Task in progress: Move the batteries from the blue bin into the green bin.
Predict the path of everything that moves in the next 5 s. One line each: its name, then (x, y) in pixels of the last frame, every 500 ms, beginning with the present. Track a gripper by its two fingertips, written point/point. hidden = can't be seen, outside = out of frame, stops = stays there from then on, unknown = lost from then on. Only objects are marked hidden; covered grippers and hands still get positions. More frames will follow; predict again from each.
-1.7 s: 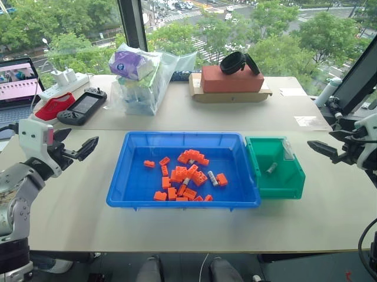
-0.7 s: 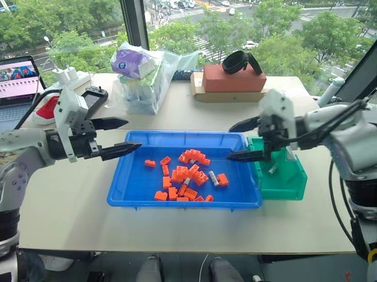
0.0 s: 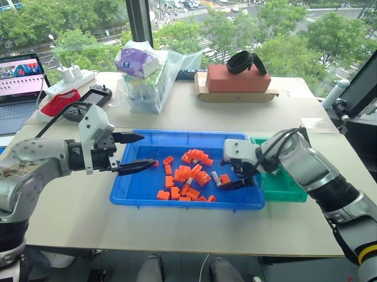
gray battery: (216, 179) (216, 179) (216, 179) (216, 177) (217, 176) (218, 175) (222, 163) (245, 147) (282, 157) (266, 161) (269, 162)
gray battery: (275, 171) (275, 171) (276, 170) (277, 170) (277, 170) hidden hidden (278, 170) (277, 170) (281, 173) (285, 175)
orange block: (224, 180) (226, 176) (227, 164) (227, 148) (226, 146) hidden hidden (226, 147) (225, 146) (223, 146) hidden
left gripper: (145, 137)/(157, 162) (148, 139)/(159, 164) (150, 140)/(161, 165) (151, 140)/(162, 165) (152, 141)/(163, 167) (153, 142)/(164, 167) (154, 141)/(165, 166) (159, 138)/(169, 163) (161, 135)/(171, 161) (145, 136)/(158, 160) (136, 138)/(150, 161)
right gripper: (220, 164)/(219, 187) (223, 168)/(222, 182) (224, 161)/(225, 170) (224, 147)/(224, 161) (220, 152)/(217, 174) (216, 163)/(213, 178) (222, 158)/(219, 165) (245, 143)/(242, 149) (283, 146)/(277, 154) (257, 129)/(244, 147) (206, 155)/(200, 175)

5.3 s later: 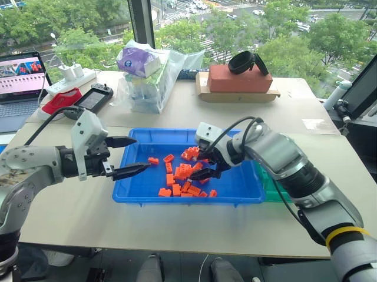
orange block cluster: (196, 172) (196, 172) (196, 172) (195, 170) (206, 163) (231, 155) (226, 163) (226, 163) (226, 163) (226, 163) hidden
left gripper: (137, 141)/(151, 164) (139, 144)/(152, 169) (141, 148)/(152, 173) (142, 150)/(153, 175) (143, 150)/(154, 175) (145, 149)/(155, 174) (143, 149)/(154, 174) (139, 151)/(150, 176) stops
right gripper: (196, 159)/(188, 177) (197, 160)/(190, 174) (197, 161)/(191, 173) (198, 160)/(192, 171) (211, 153)/(205, 165) (237, 143)/(230, 157) (217, 143)/(212, 166) (194, 161)/(190, 182) (193, 164)/(188, 182) (195, 168)/(192, 185) (196, 169)/(194, 182)

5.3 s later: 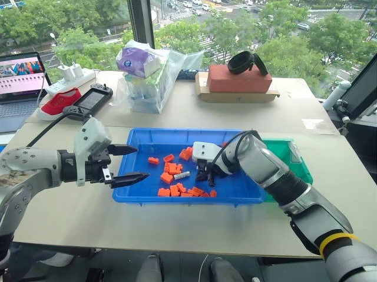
gray battery: (182, 175) (181, 175) (180, 175) (202, 174) (238, 172) (274, 170) (270, 184) stops
left gripper: (138, 150)/(150, 175) (137, 150)/(149, 175) (135, 151)/(147, 176) (141, 149)/(152, 173) (150, 145)/(160, 170) (160, 141)/(168, 166) (146, 148)/(156, 172) (140, 153)/(153, 176) (137, 151)/(151, 173) (134, 148)/(149, 169) (134, 145)/(149, 168)
right gripper: (197, 170)/(196, 180) (190, 170)/(189, 180) (182, 171)/(181, 178) (203, 167)/(201, 175) (242, 160)/(237, 169) (281, 152)/(273, 164) (231, 142)/(222, 161) (201, 146)/(195, 160) (199, 149)/(194, 159) (199, 143)/(193, 151) (200, 136)/(195, 145)

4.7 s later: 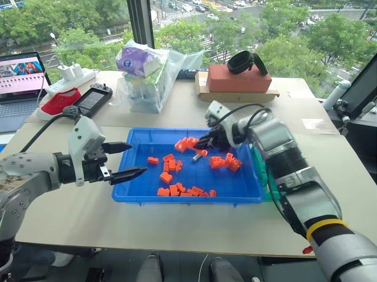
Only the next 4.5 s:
gray battery: (198, 156) (199, 156) (200, 156) (197, 156) (195, 155) (196, 150) (205, 135) (231, 149) (257, 162) (272, 170)
arched orange block cluster: (191, 146) (206, 158) (222, 178) (223, 182) (220, 181) (221, 181) (222, 182) stops
left gripper: (133, 146)/(148, 168) (134, 145)/(149, 167) (134, 144)/(148, 166) (131, 142)/(146, 164) (130, 141)/(145, 164) (132, 140)/(147, 163) (138, 133)/(154, 156) (137, 124)/(154, 147) (137, 116)/(154, 138) (131, 111)/(151, 132)
right gripper: (199, 140)/(193, 147) (201, 137)/(196, 148) (201, 138)/(197, 153) (195, 145)/(191, 159) (193, 148)/(190, 160) (196, 147)/(195, 153) (207, 128)/(203, 136) (242, 125)/(233, 134) (278, 121)/(263, 133) (310, 108)/(290, 119)

